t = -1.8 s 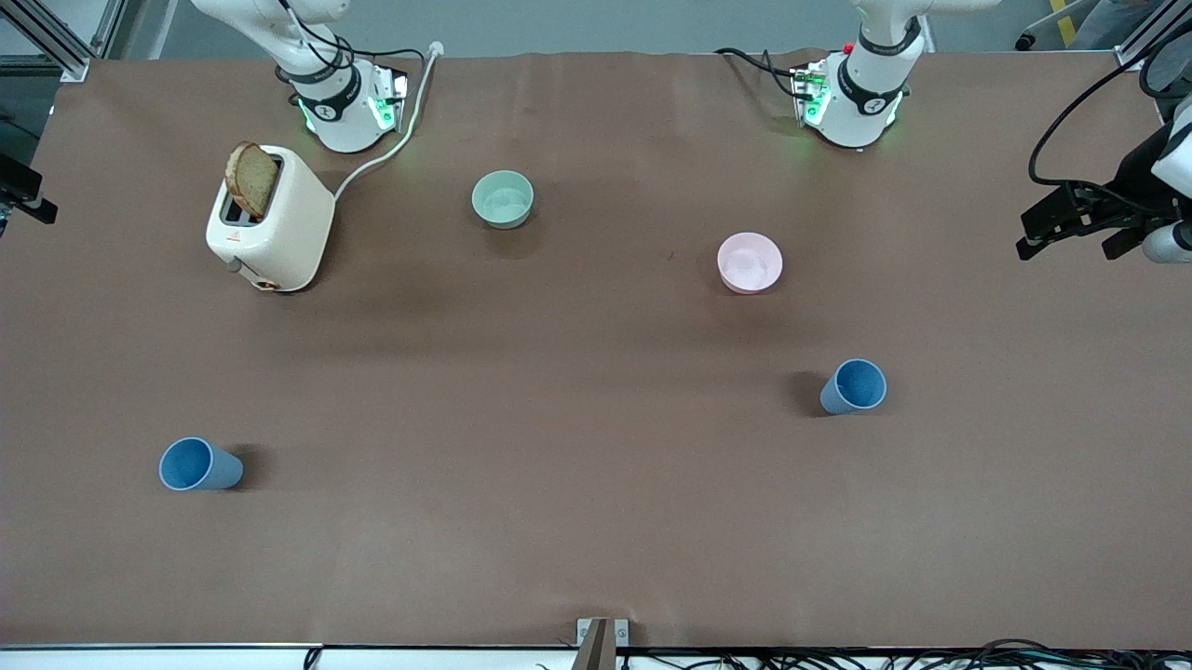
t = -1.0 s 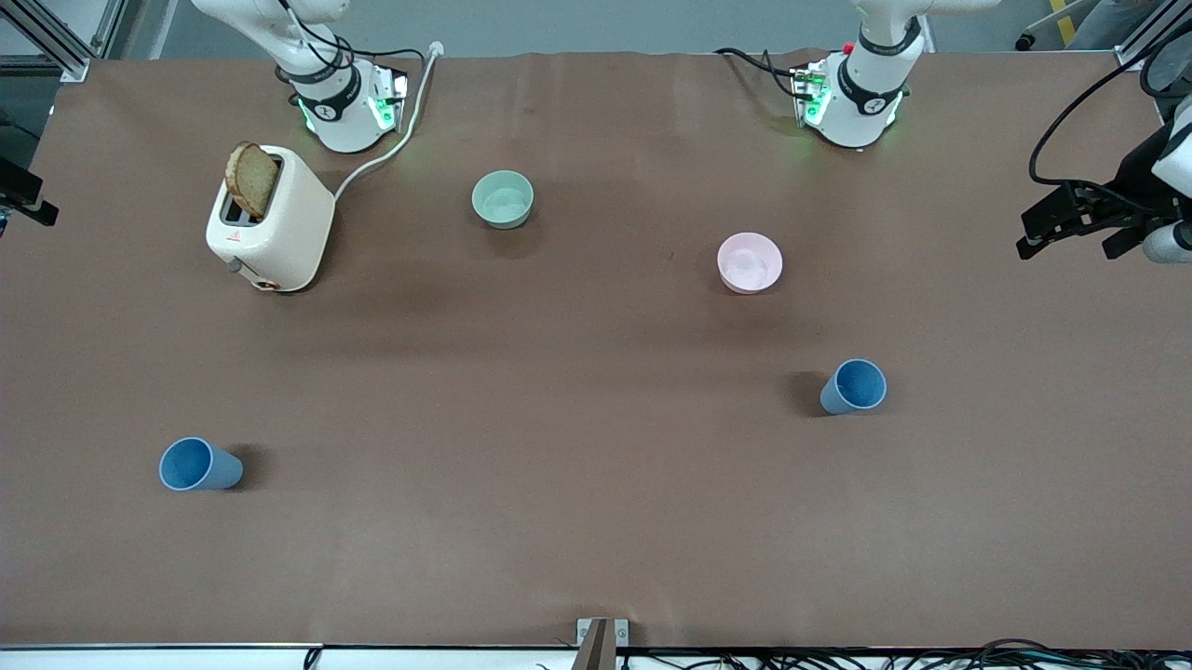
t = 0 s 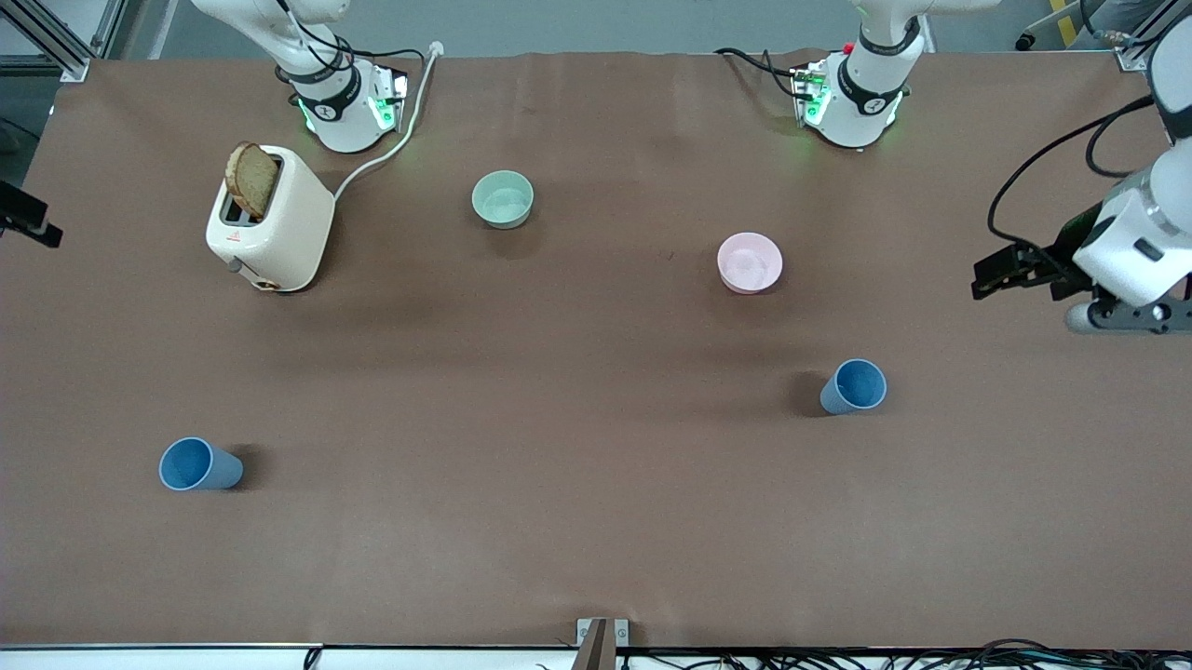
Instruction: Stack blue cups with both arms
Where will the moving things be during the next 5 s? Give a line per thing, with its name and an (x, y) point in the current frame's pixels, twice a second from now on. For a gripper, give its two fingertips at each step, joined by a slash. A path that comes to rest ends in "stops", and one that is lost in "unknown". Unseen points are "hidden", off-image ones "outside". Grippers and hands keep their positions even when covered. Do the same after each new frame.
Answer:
blue cup: (199, 465) (199, 465) (199, 465) (199, 463) (198, 460) (197, 458) (165, 378) (132, 295) (112, 242) (117, 238) (187, 246)
blue cup: (853, 387) (853, 387) (853, 387) (856, 391) (859, 394) (862, 398) hidden hidden hidden hidden (581, 331)
robot's left gripper: (978, 292)/(1051, 293) (922, 344)/(985, 345) (878, 387)/(933, 388) (854, 386)/(906, 388) (868, 386)/(898, 388) (886, 398)/(889, 398) (797, 387)/(800, 388) (643, 371)/(646, 373) (592, 333)/(595, 335) (593, 335)/(605, 346) (694, 324)/(753, 356)
robot's right gripper: outside/(56, 239) (43, 356)/(112, 359) (92, 427)/(151, 432) (139, 446)/(190, 452) (172, 460)/(182, 460) (172, 457)/(175, 457) (105, 382)/(108, 382) (63, 244)/(66, 245) (74, 239)/(78, 239) (77, 233)/(80, 234) (122, 236)/(125, 236)

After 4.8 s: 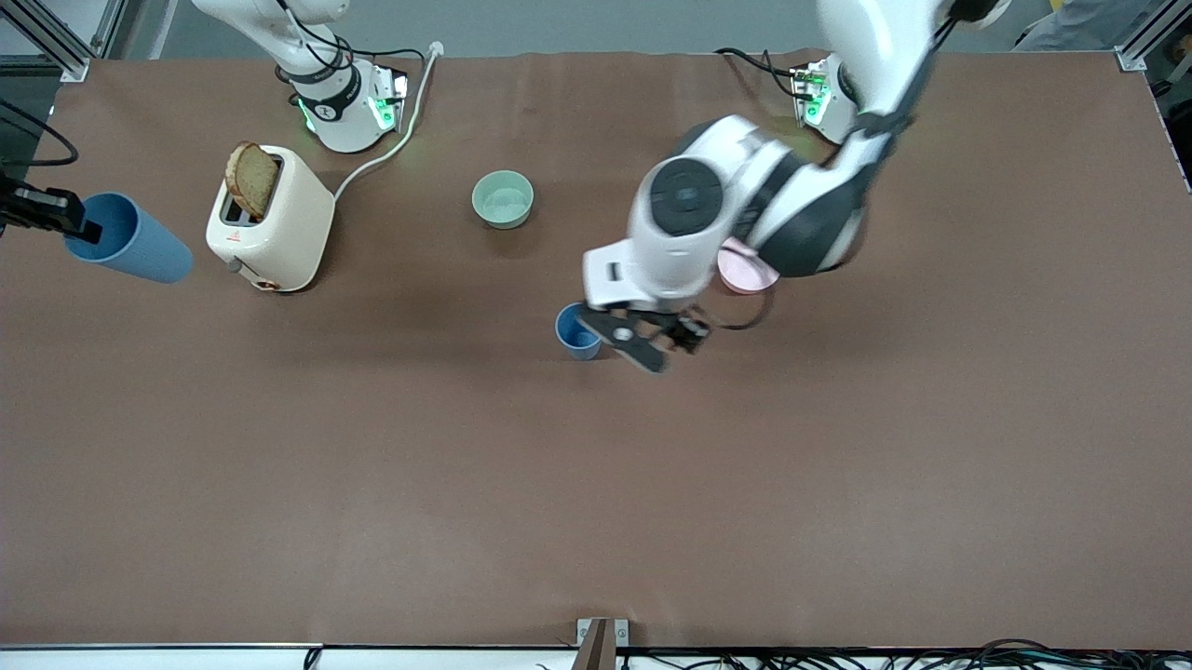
blue cup: (128, 236) (303, 266) (459, 292) (541, 305) (559, 314) (573, 313) (579, 326) stops
robot's left gripper: (630, 314)/(669, 342) (836, 353)/(908, 370) (979, 361)/(1055, 361) (1058, 306)/(1135, 298) (1046, 295)/(1120, 289) (1039, 282)/(1114, 277) (1041, 279)/(1117, 274) (1039, 277)/(1115, 272) (1026, 275)/(1105, 272) (1031, 276)/(1111, 272) (1023, 268)/(1103, 265)
robot's right gripper: (93, 234)/(96, 234) (248, 247)/(251, 247) (448, 286)/(451, 286) (518, 297)/(520, 298) (534, 306)/(536, 307) (548, 303)/(550, 303) (546, 298)/(560, 303) (508, 300)/(559, 316) (325, 328)/(390, 341) (150, 267)/(223, 280) (19, 216)/(98, 222)

